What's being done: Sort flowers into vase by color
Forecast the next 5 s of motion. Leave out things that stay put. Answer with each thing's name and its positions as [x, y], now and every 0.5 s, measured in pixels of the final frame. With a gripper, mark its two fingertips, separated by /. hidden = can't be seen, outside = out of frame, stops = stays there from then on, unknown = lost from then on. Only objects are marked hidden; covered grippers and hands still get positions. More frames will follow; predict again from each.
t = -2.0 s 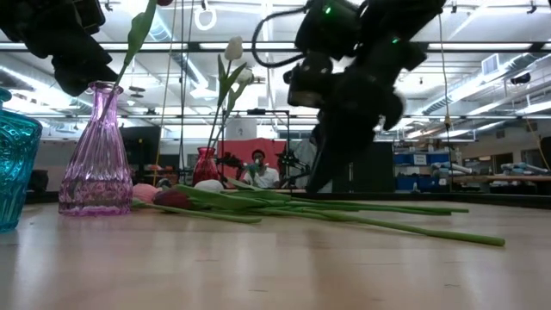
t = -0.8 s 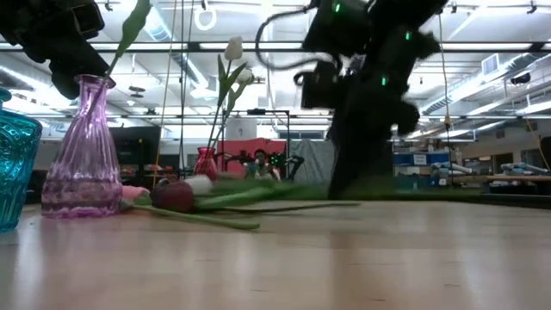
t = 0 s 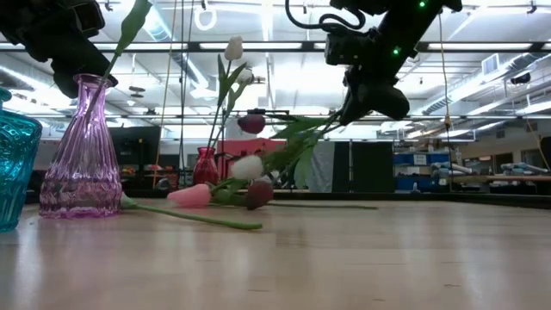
dark purple tulip: [317, 121] [317, 129] [324, 188] [325, 196] [325, 196] [325, 196] [325, 196] [327, 196] [329, 134] hidden hidden
dark purple tulip: [310, 146] [306, 150] [340, 194] [344, 201] [344, 201] [344, 201] [344, 201] [344, 201] [335, 201] stops
white tulip: [308, 140] [308, 152] [329, 192] [331, 197] [331, 197] [331, 197] [331, 197] [331, 197] [337, 198] stops
robot's left gripper: [115, 84]/[109, 69] [114, 86]/[107, 71] [111, 87]/[104, 72] [110, 88]/[103, 72] [110, 88]/[102, 73] [109, 89]/[102, 74] [107, 92]/[100, 78] [107, 92]/[100, 77] [132, 59]/[125, 43] [163, 33]/[161, 20] outside
robot's right gripper: [344, 124]/[343, 122] [345, 123]/[344, 120] [385, 127]/[378, 120] [335, 122]/[331, 122] [318, 172]/[318, 170] [300, 195]/[301, 193] [300, 200]/[301, 197] [312, 209]/[312, 208] [291, 133]/[291, 133] [268, 8]/[267, 10] outside

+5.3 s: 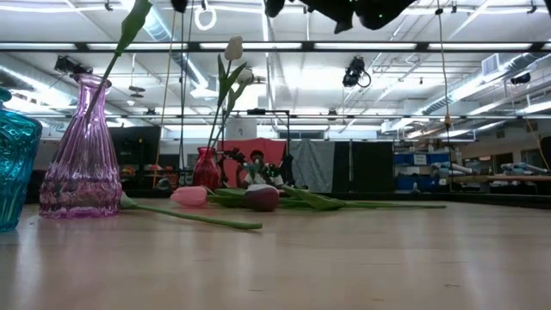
dark purple tulip: hidden [261, 36] [245, 27] [224, 16] [204, 4] hidden [89, 20] [89, 23] [89, 29] [90, 35] [96, 42]
robot's right gripper: outside outside outside outside outside outside [330, 16]/[320, 36] [331, 40]/[323, 58] [330, 32]/[323, 49] [320, 53]/[316, 67] [319, 56]/[316, 68]

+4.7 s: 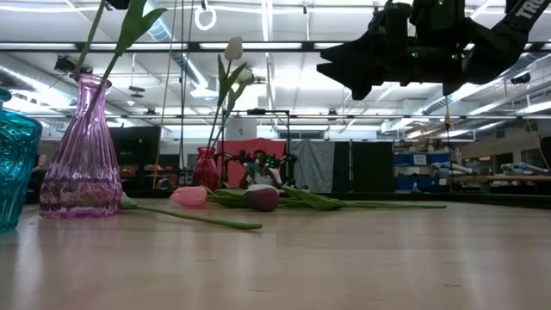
purple glass vase: [82, 150] [82, 150] [70, 148] [63, 147] stops
dark purple tulip: [106, 77] [106, 77] [93, 77] [85, 77] stops
dark purple tulip: [90, 37] [99, 45] [79, 79] [72, 85] stops
dark purple tulip: [334, 201] [334, 201] [334, 201] [334, 201] [334, 201] [334, 201] [330, 201] [323, 201] [324, 202] [325, 187] [312, 112]
robot's left gripper: outside outside [121, 11]/[120, 9] [111, 22]/[94, 1] [67, 28]/[50, 2] [107, 46]/[98, 31] [108, 45]/[98, 29] [96, 36]/[84, 17] [94, 39]/[82, 20] [89, 17]/outside [83, 12]/outside
robot's right gripper: [319, 55]/[316, 69] [319, 56]/[316, 68] [319, 57]/[316, 69] [319, 61]/[316, 73] [315, 81]/[313, 93] [347, 147]/[341, 149] [368, 211]/[362, 207] [349, 200]/[344, 195] [342, 215]/[336, 210] [351, 215]/[350, 215] [367, 118]/[365, 119]

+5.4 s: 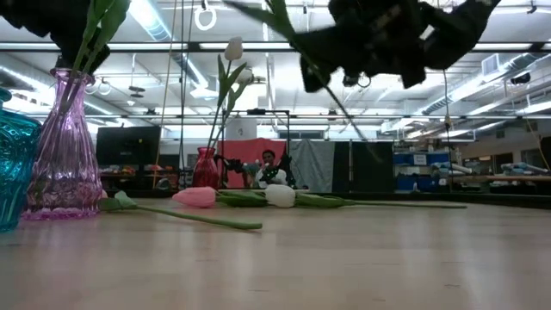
dark purple tulip: [301, 52] [229, 52] [213, 50] [209, 49] [206, 48] [205, 47] [199, 49] [167, 49] [121, 48] [75, 47] [65, 69]
robot's left gripper: [108, 38]/[96, 21] [147, 49]/[144, 44] [168, 29]/[166, 25] [187, 27]/[186, 23] [195, 26]/[193, 21] [198, 27]/[195, 20] [200, 26]/[200, 25] outside outside outside [92, 9]/[91, 7]
robot's right gripper: [293, 40]/[292, 41] [214, 2]/[214, 4] outside [187, 9]/[187, 10] [186, 2]/[186, 3] [185, 1]/[186, 2] [183, 7]/[185, 9] outside [297, 23]/[297, 27] [328, 51]/[329, 54] [329, 54]/[329, 58]

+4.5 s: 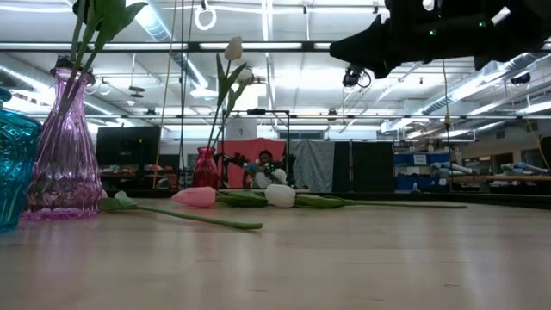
purple glass vase: [63, 147] [59, 146] [56, 146] [51, 145] [38, 144] [28, 143] stops
dark purple tulip: [82, 77] [73, 77] [68, 77] [63, 77] [52, 75] [43, 74] stops
dark purple tulip: [70, 84] [65, 83] [62, 83] [56, 81] [42, 78] [31, 76] stops
dark purple tulip: [75, 47] [65, 69] [59, 82] [52, 81] [37, 78] [24, 76] stops
pink tulip: [268, 199] [268, 199] [268, 199] [268, 199] [268, 199] [268, 199] [268, 199] [268, 199] [274, 195] [299, 160] [294, 61]
robot's left gripper: outside [92, 9]/[91, 7] [103, 22]/[84, 2] [81, 18]/outside [50, 2]/outside [52, 12]/outside [119, 24]/[104, 7] [118, 45]/[106, 31] [118, 44]/[106, 30] [126, 21]/[121, 7] outside
robot's right gripper: [328, 51]/[329, 54] [329, 54]/[329, 58] [329, 62]/[329, 66] [327, 72]/[327, 76] [327, 74]/[327, 77] [325, 76]/[326, 80] [303, 161]/[304, 160] [295, 184]/[296, 180] [308, 214]/[308, 211] [317, 159]/[317, 159] [302, 74]/[302, 74]

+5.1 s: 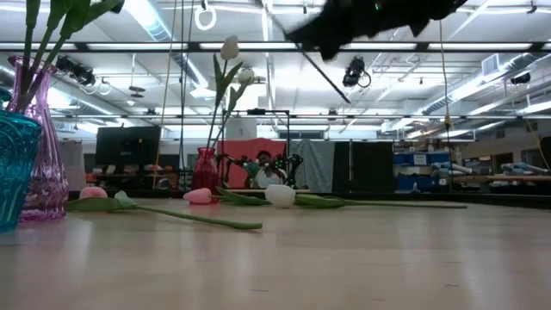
pink tulip: [293, 41] [258, 31] [238, 33] hidden hidden hidden hidden hidden hidden hidden hidden
robot's right gripper: [287, 40]/[286, 40] outside outside outside outside [314, 7]/[312, 17] [309, 12]/[308, 22] [307, 15]/[307, 25] [290, 40]/[291, 50] stops

